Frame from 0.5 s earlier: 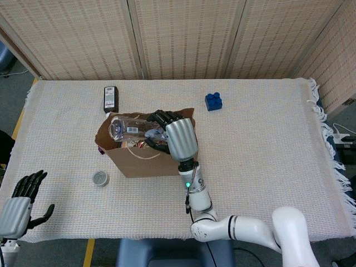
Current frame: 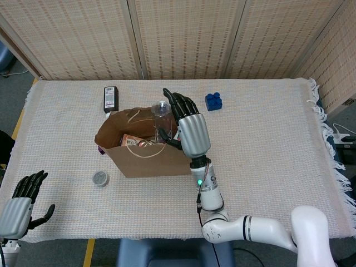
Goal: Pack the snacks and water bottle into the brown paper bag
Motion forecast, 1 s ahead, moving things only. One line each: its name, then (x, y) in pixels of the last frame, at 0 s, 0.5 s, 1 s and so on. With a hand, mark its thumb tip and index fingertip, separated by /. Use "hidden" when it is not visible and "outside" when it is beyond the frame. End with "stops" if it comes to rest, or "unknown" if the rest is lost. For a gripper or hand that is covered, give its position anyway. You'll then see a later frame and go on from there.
clear plastic water bottle: (162, 123) (165, 133) (167, 129)
right robot hand: (160, 130)/(164, 91) (194, 131)/(199, 94) (268, 180)/(273, 140)

